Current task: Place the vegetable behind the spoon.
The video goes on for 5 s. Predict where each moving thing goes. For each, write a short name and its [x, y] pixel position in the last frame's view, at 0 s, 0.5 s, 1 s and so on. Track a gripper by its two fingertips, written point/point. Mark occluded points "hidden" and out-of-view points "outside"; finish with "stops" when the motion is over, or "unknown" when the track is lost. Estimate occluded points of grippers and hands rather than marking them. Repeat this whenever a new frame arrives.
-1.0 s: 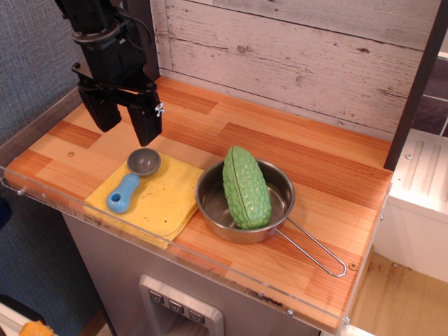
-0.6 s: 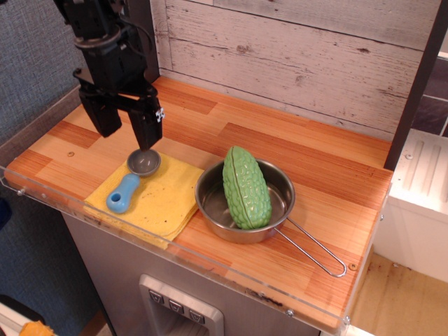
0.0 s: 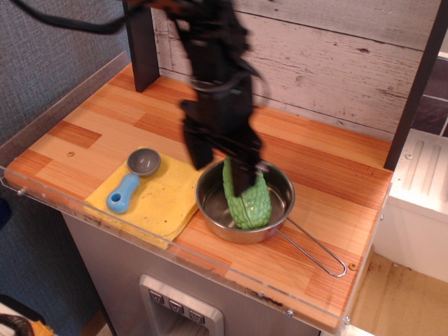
green bitter gourd: [246, 189] [245, 188] [224, 188] [210, 125] [197, 62] [163, 91] [152, 101] [157, 102] stops
steel pan with wire handle: [246, 202] [245, 202] [230, 197] [229, 201] [227, 205] stops
blue-handled gray spoon: [133, 180] [133, 180] [125, 176] stops
black robot gripper: [203, 165]/[243, 192] [215, 168]/[255, 185] [199, 203]/[246, 213] [185, 141]/[229, 152] [172, 79]/[213, 91] [147, 102]/[181, 112] [132, 116]/[167, 124] [116, 90]/[153, 102] [92, 77]/[129, 92] [83, 80]/[121, 94] [78, 77]/[113, 89]

